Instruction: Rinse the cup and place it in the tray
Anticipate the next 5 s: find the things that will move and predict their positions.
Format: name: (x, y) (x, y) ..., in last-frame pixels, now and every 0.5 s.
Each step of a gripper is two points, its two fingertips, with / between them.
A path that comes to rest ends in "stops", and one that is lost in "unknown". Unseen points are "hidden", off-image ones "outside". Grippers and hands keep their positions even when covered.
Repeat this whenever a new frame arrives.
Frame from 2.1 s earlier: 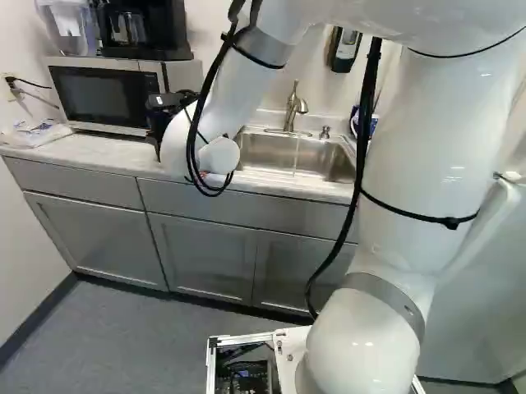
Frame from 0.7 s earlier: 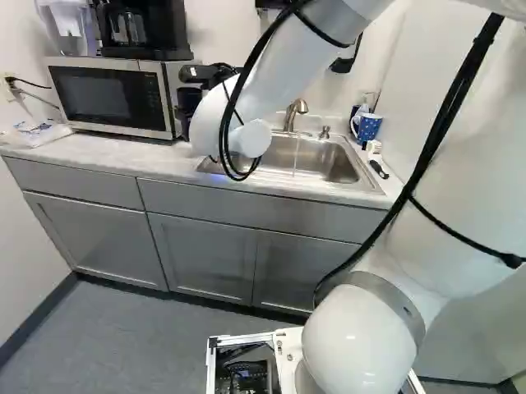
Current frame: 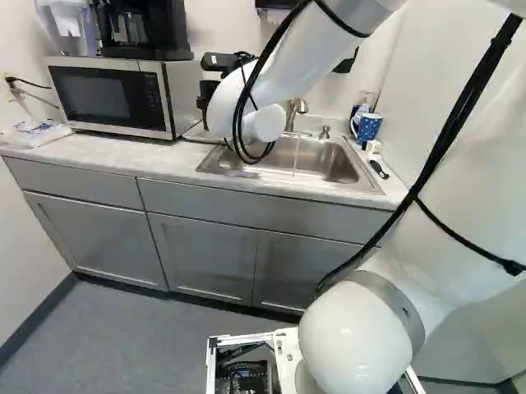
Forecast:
dark blue cup: (212, 103) (227, 105) (241, 109) (253, 115) (263, 120) (270, 128) (275, 138) hidden hidden hidden hidden
robot gripper: (201, 103)/(224, 104) (215, 105)/(239, 106) (230, 108)/(253, 109) (242, 114)/(265, 115) (251, 119)/(275, 121) (259, 127)/(282, 129) (264, 136)/(287, 138) (271, 137)/(294, 139) (278, 138)/(301, 140) (285, 140)/(308, 141) (286, 140)/(309, 141)

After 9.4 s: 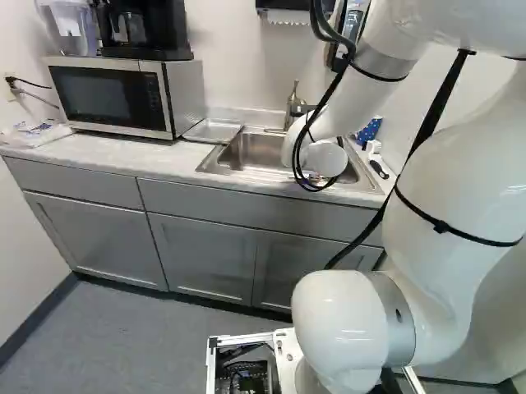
dark blue cup: hidden hidden hidden hidden hidden hidden (259, 122) (250, 114) (246, 112) (244, 115) (242, 115)
robot gripper: (286, 140)/(309, 141) (283, 139)/(306, 141) (281, 139)/(304, 141) (278, 139)/(301, 140) (268, 133)/(291, 135) (258, 128)/(281, 129) (248, 121)/(271, 123) (239, 112)/(261, 115) (237, 107)/(258, 115) (239, 105)/(255, 119) (240, 103)/(253, 120)

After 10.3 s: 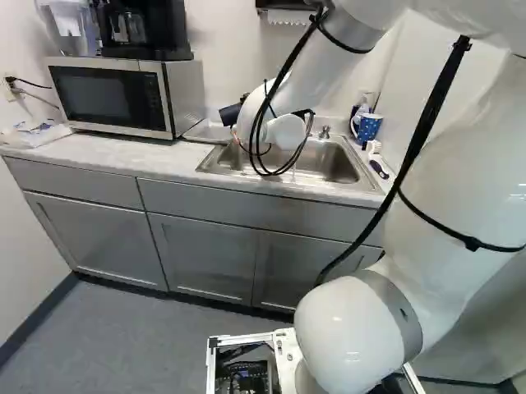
dark blue cup: (240, 112) (241, 114) (242, 115) (244, 115) (245, 114) (247, 114) (243, 112) (232, 111) (221, 110) (218, 112) hidden
robot gripper: (242, 100)/(248, 121) (241, 102)/(250, 121) (239, 103)/(253, 120) (238, 105)/(255, 119) (237, 109)/(256, 116) (236, 112)/(257, 113) (233, 113)/(255, 110) (221, 111)/(242, 108) (211, 109)/(232, 107) (207, 110)/(228, 108) (205, 114)/(226, 112)

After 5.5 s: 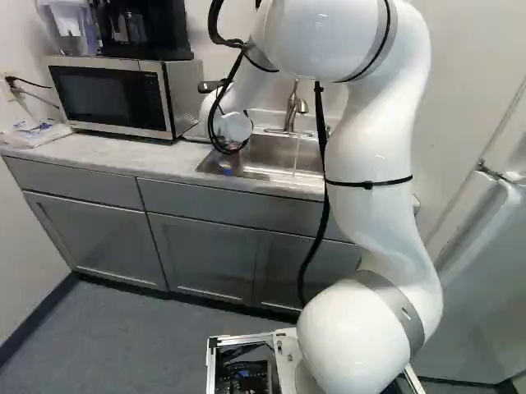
robot gripper: (205, 118)/(227, 117) (205, 119)/(227, 117) (201, 118)/(232, 116) (198, 113)/(232, 111) (198, 105)/(233, 103) (201, 96)/(236, 95) (207, 87)/(243, 87) (218, 79)/(254, 79) (230, 71)/(266, 72) (242, 67)/(278, 68) (252, 63)/(288, 65)

